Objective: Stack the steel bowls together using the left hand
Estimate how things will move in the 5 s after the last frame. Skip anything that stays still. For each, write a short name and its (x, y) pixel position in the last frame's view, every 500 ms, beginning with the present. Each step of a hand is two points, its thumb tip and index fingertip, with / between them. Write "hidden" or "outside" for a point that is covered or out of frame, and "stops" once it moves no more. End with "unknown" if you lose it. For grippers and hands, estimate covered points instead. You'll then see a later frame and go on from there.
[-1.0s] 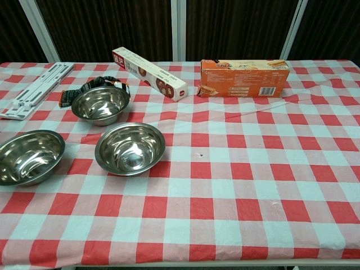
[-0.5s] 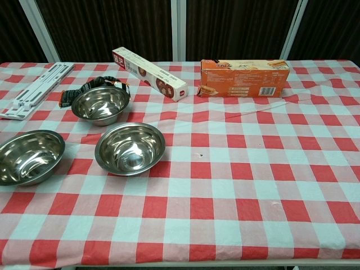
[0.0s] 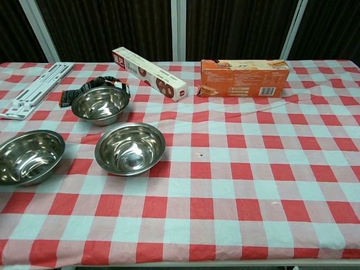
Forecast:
steel bowl: (26, 158) (26, 158) (26, 158) (26, 158) (28, 156) (35, 153) (44, 147) (76, 128) (113, 130) (129, 146) (127, 146)
robot hand: outside (0, 198)/(38, 157) (3, 202)/(34, 157) (20, 196)/(43, 168) (31, 183)/(36, 172) (34, 181)/(30, 174) (39, 176)/(33, 168) (70, 160)/(62, 151) (104, 161)/(98, 150) (103, 161)/(137, 126) (73, 139)/(106, 105)

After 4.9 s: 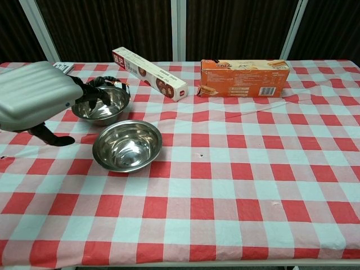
steel bowl: (101, 106) (101, 106) (101, 106) (100, 105) (98, 102) (101, 95) (105, 91) (110, 126) (125, 139) (127, 142) (128, 143)
robot hand: (74, 141)/(109, 105) (69, 130)/(94, 106) (84, 129)/(107, 112) (92, 130)/(103, 117) (95, 127)/(92, 120) (98, 120)/(87, 114) (100, 119)/(89, 112) (96, 150)/(96, 140) (95, 143)/(112, 132) (78, 135)/(100, 121) outside

